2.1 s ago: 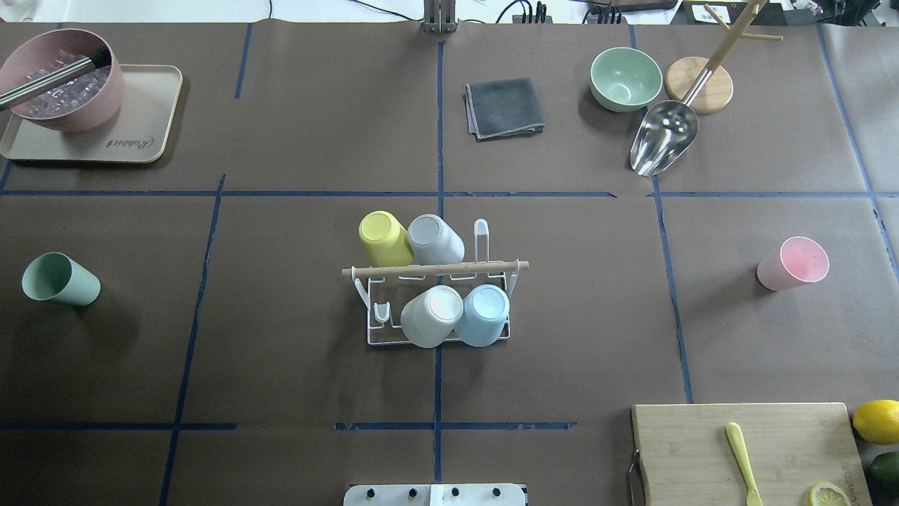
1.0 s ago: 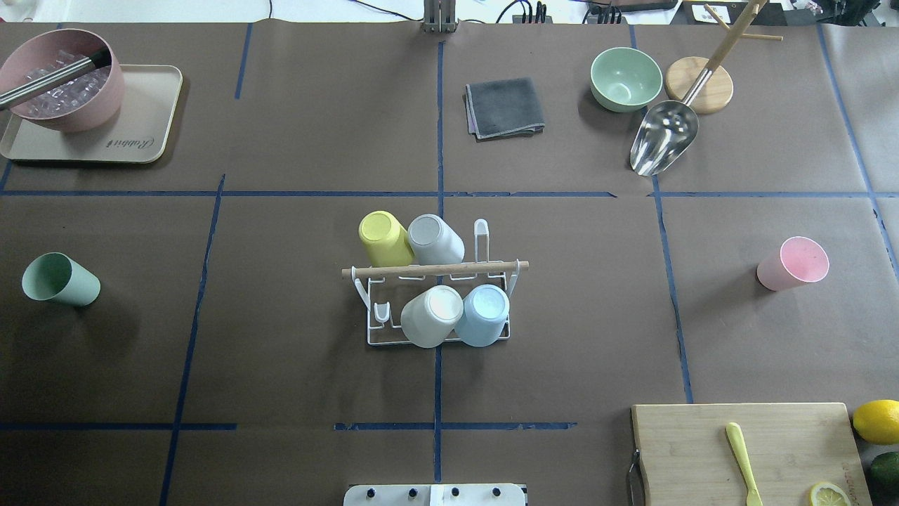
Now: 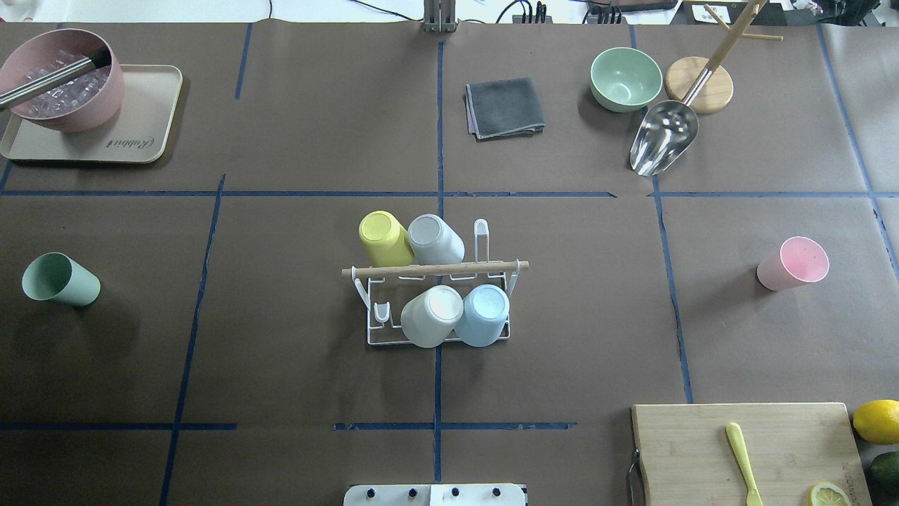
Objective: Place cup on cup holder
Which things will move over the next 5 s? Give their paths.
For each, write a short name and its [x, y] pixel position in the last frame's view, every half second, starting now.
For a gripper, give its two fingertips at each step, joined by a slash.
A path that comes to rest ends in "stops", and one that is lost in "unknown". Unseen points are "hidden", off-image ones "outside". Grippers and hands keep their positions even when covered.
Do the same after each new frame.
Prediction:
robot's left gripper: outside outside outside/[12, 163] [62, 190]/[107, 210] [73, 209]/[117, 229] [58, 220]/[103, 241] [56, 233]/[102, 253] [46, 252]/[95, 270] [53, 273]/[100, 292] [49, 281]/[95, 300] [42, 286]/[88, 305]
robot's right gripper: outside outside [805, 220]/[857, 194] [777, 245]/[817, 213] [758, 255]/[791, 216] [768, 265]/[792, 221] [768, 270]/[790, 226] [758, 276]/[785, 237] [759, 275]/[788, 239] [760, 266]/[789, 230] [768, 270]/[796, 234]

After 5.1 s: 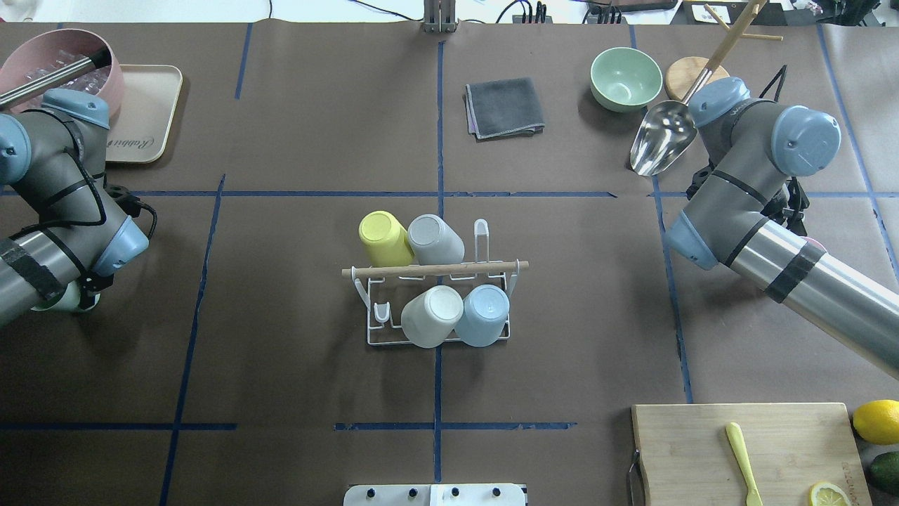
green cup: [59, 287] [56, 271] [68, 219] [138, 163] [235, 137] [298, 167] [338, 196] [333, 225] [339, 250] [354, 262] [367, 270]
pink cup: [794, 263] [796, 263] [796, 263] [800, 264] [802, 265] [789, 241] [753, 220] [680, 195] [634, 168] [599, 153] [563, 147]
robot's left gripper: [43, 288]/[85, 306] [41, 276]/[74, 290] [66, 213]/[93, 234] [140, 148]/[158, 178] [237, 130]/[257, 162] [315, 124]/[338, 161] [347, 189]/[370, 230] [336, 189]/[361, 232] [344, 230]/[369, 269] [362, 242]/[386, 281] [373, 245]/[397, 283]
robot's right gripper: [770, 272]/[799, 237] [774, 284]/[803, 248] [778, 290]/[804, 253] [783, 292]/[809, 255] [790, 293]/[813, 258] [789, 275]/[806, 247] [740, 250]/[756, 219] [665, 215]/[676, 187] [619, 191]/[628, 161] [582, 177]/[590, 146] [530, 168]/[544, 136]

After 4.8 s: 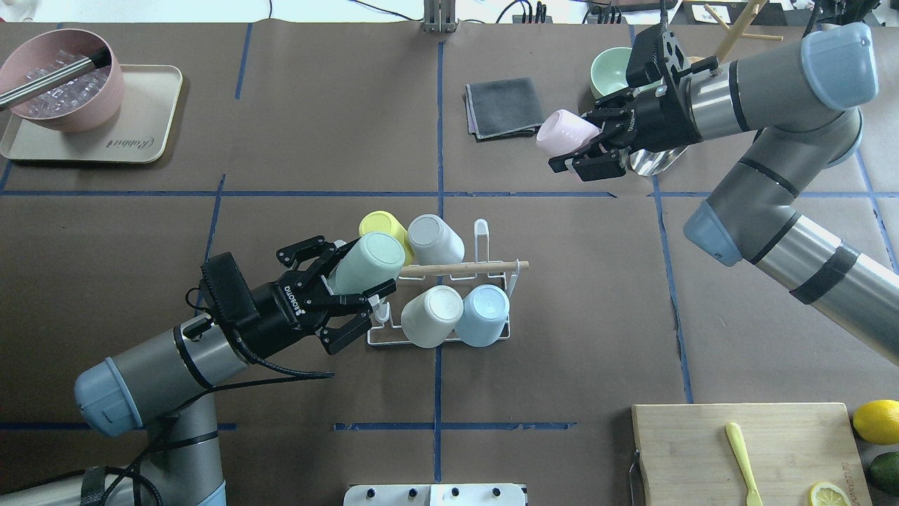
green cup: [365, 267] [371, 274] [376, 282] [378, 290] [376, 306] [376, 314] stops
pink cup: [573, 139] [544, 161] [515, 182] [495, 196] [482, 199] [475, 206] [474, 211] [476, 211] [478, 211] [481, 217] [485, 230]
robot's left gripper: [371, 244]/[395, 282] [377, 247]/[401, 285] [383, 259]/[406, 296] [382, 264]/[404, 302] [369, 257]/[400, 309] [357, 233]/[389, 287] [343, 196]/[382, 251] [320, 167]/[365, 218] [265, 157]/[312, 198] [149, 143]/[201, 167] [22, 138]/[83, 141]
robot's right gripper: [549, 166]/[560, 134] [515, 188]/[527, 155] [486, 209]/[497, 173] [467, 223]/[480, 186] [454, 221]/[468, 184] [448, 229]/[462, 193] [448, 238]/[463, 202] [450, 237]/[465, 201] [454, 229]/[469, 194] [452, 235]/[467, 200] [459, 241]/[477, 199]

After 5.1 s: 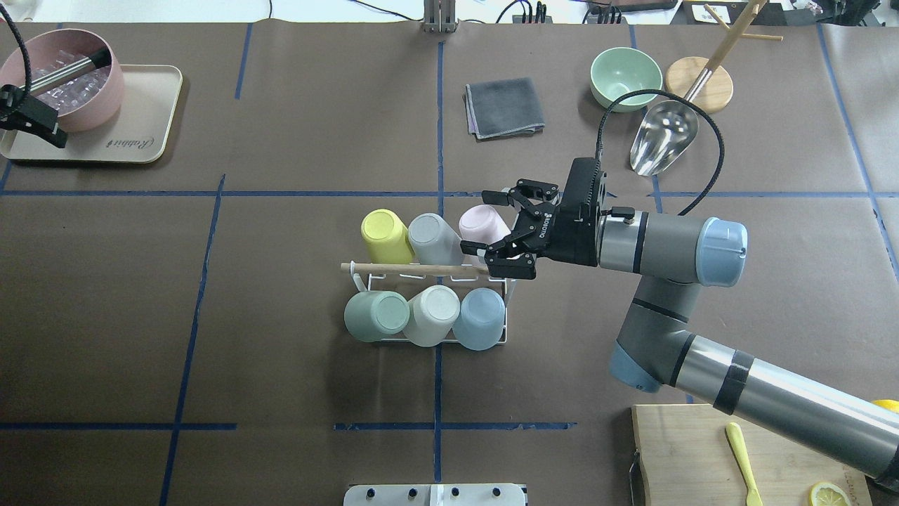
robot's left gripper: outside/[60, 143] outside outside outside outside outside outside stops
robot's right gripper: [461, 244]/[480, 198] [461, 238]/[481, 193] [549, 171]/[572, 141] [754, 114]/[787, 111] [884, 105]/outside outside outside outside outside outside outside

